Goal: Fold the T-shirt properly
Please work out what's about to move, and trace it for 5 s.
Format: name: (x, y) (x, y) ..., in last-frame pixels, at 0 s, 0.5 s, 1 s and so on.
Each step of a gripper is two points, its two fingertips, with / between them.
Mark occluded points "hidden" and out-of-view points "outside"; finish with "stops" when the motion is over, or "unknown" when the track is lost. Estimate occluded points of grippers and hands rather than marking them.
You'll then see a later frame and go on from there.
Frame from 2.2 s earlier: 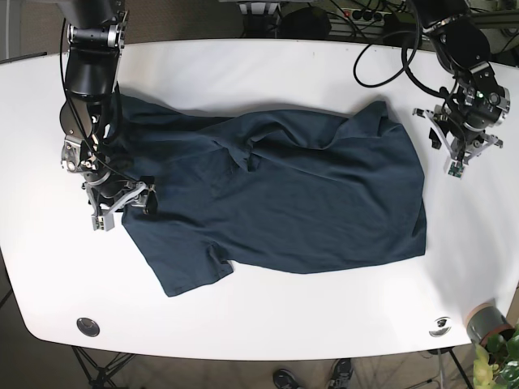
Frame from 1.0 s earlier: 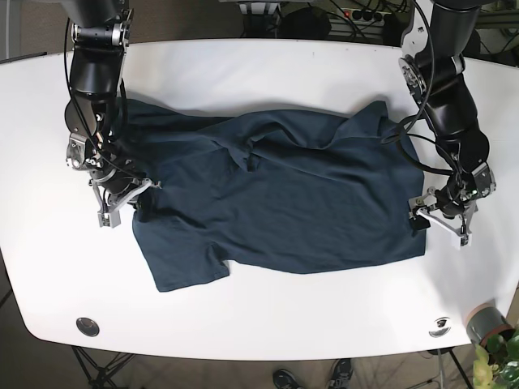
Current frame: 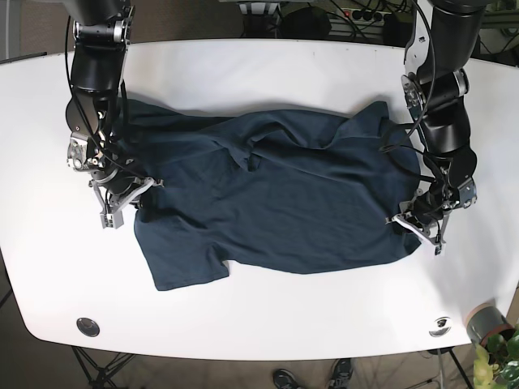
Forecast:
dark blue T-shirt: (271, 190) (280, 238) (289, 286) (288, 303) (284, 313) (277, 264) (272, 219) (275, 202) (278, 189) (278, 180) (278, 180)
robot's left gripper: (400, 229)/(398, 229) (421, 248)/(419, 247) (438, 318)/(436, 318) outside (470, 349)/(468, 349) (428, 239)/(427, 238) (424, 174)/(422, 173) (434, 144)/(433, 144) (451, 128)/(432, 121) (474, 115)/(452, 109) (453, 139)/(431, 136)
robot's right gripper: (148, 205)/(146, 205) (151, 230)/(149, 230) (123, 316)/(121, 316) outside (93, 369)/(91, 370) (105, 245)/(102, 245) (121, 180)/(119, 180) (128, 149)/(126, 150) (127, 125)/(119, 125) (130, 122)/(98, 123) (156, 146)/(123, 151)

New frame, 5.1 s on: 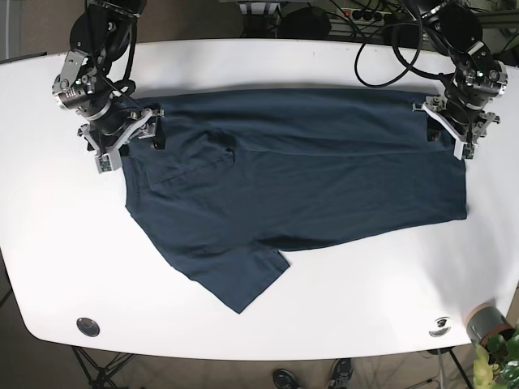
dark blue T-shirt: (278, 180) (280, 180) (281, 171) (279, 152) stops
robot's left gripper: (452, 143)/(432, 141) (439, 125)/(421, 123) (443, 109)/(426, 106) (448, 104)/(429, 100) (460, 154)/(440, 150) (451, 196)/(433, 194) (451, 217)/(433, 218) (480, 210)/(462, 215) (487, 192)/(460, 200) (475, 192)/(448, 198) (459, 200)/(448, 203)
robot's right gripper: (159, 149)/(127, 153) (154, 142)/(125, 141) (153, 123)/(125, 122) (150, 106)/(119, 108) (144, 162)/(111, 165) (147, 210)/(117, 208) (165, 240)/(138, 240) (196, 229)/(169, 231) (194, 229)/(184, 229) (190, 228)/(187, 228) (189, 226)/(186, 227)

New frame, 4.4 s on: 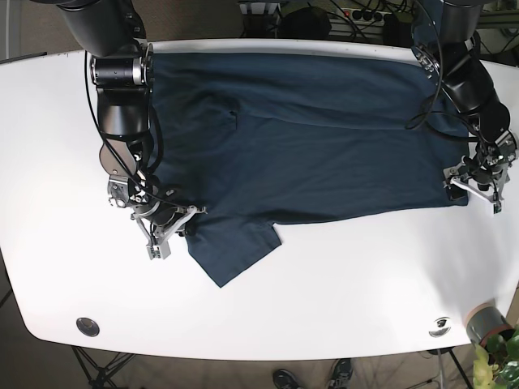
dark blue T-shirt: (279, 152) (279, 152) (277, 153) (273, 149) (271, 137) (263, 127) (258, 121) stops
robot's left gripper: (480, 193)/(453, 200) (466, 197)/(445, 203) (439, 211)/(438, 211) (448, 216)/(447, 216) (450, 198)/(449, 198) (445, 171)/(444, 171) (454, 160)/(436, 157) (431, 184)/(411, 177) (419, 171)/(400, 162) (418, 159)/(399, 151) (416, 152)/(398, 146)
robot's right gripper: (190, 228)/(187, 228) (189, 226)/(187, 226) (178, 238)/(176, 239) (144, 236)/(142, 236) (127, 192)/(124, 192) (127, 153)/(125, 153) (144, 127)/(116, 127) (149, 177)/(120, 177) (156, 176)/(131, 175) (162, 178)/(140, 177) (160, 172)/(158, 172)

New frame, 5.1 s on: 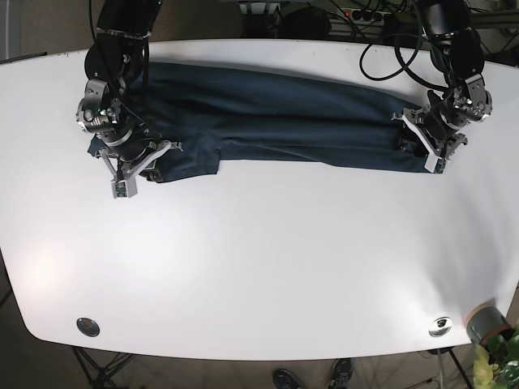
dark blue T-shirt: (258, 121) (258, 120) (258, 120) (258, 120) (259, 130) (261, 158) (262, 165) stops
robot's left gripper: (416, 152)/(398, 147) (416, 154)/(398, 149) (417, 155)/(399, 149) (417, 158)/(399, 153) (417, 158)/(399, 152) (416, 180)/(398, 177) (434, 193)/(415, 190) (481, 174)/(453, 176) (465, 150)/(442, 155) (451, 164)/(430, 172) (424, 177)/(408, 180)
robot's right gripper: (159, 176)/(157, 176) (126, 156)/(123, 156) (119, 117)/(105, 114) (143, 125)/(114, 121) (149, 127)/(123, 120) (143, 173)/(118, 164) (140, 179)/(112, 174) (142, 179)/(114, 174) (154, 178)/(125, 175) (161, 172)/(132, 169) (160, 172)/(132, 169)

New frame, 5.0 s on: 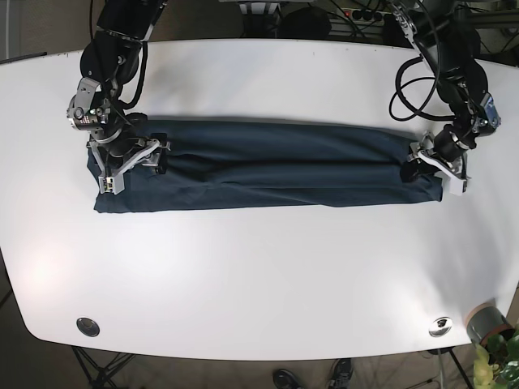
dark blue T-shirt: (263, 166) (251, 167) (238, 167) (230, 168) (227, 167) (232, 168) (234, 168) (234, 168) (234, 168) (240, 168) (245, 167)
robot's left gripper: (424, 177)/(408, 180) (416, 174)/(412, 175) (397, 192)/(392, 190) (317, 181)/(312, 179) (303, 186)/(283, 177) (290, 208)/(266, 193) (342, 199)/(317, 190) (359, 177)/(358, 177) (358, 173)/(357, 173) (367, 180)/(367, 180) (361, 177)/(360, 177)
robot's right gripper: (160, 172)/(132, 169) (163, 173)/(135, 169) (163, 174)/(136, 170) (163, 173)/(136, 169) (163, 173)/(136, 169) (173, 173)/(146, 171) (165, 193)/(137, 190) (110, 194)/(95, 182) (112, 184)/(97, 171) (159, 184)/(143, 175) (155, 174)/(152, 173)

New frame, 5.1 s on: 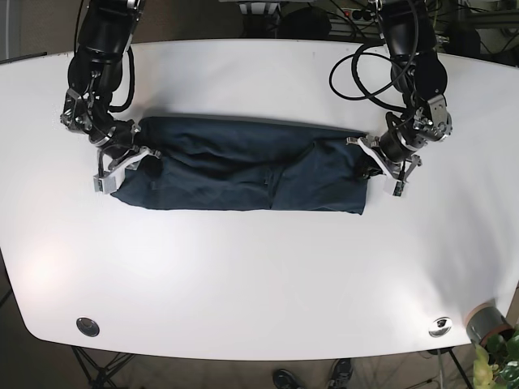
dark blue T-shirt: (246, 167) (251, 170) (286, 171) (287, 172) (285, 172) (283, 174) (286, 175) stops
robot's left gripper: (360, 178)/(360, 177) (353, 177)/(352, 177) (344, 170)/(344, 170) (343, 168)/(343, 168) (335, 167)/(335, 167) (335, 167)/(334, 167) (348, 171)/(348, 171) (388, 170)/(387, 170) (329, 179)/(329, 179) (330, 154)/(330, 154) (332, 191)/(332, 191)
robot's right gripper: (156, 175)/(153, 174) (175, 186)/(171, 186) (273, 186)/(268, 188) (304, 192)/(299, 194) (318, 193)/(306, 198) (337, 174)/(309, 195) (333, 170)/(303, 193) (291, 202)/(264, 214) (250, 235)/(237, 238) (243, 219)/(231, 221) (235, 200)/(223, 203)

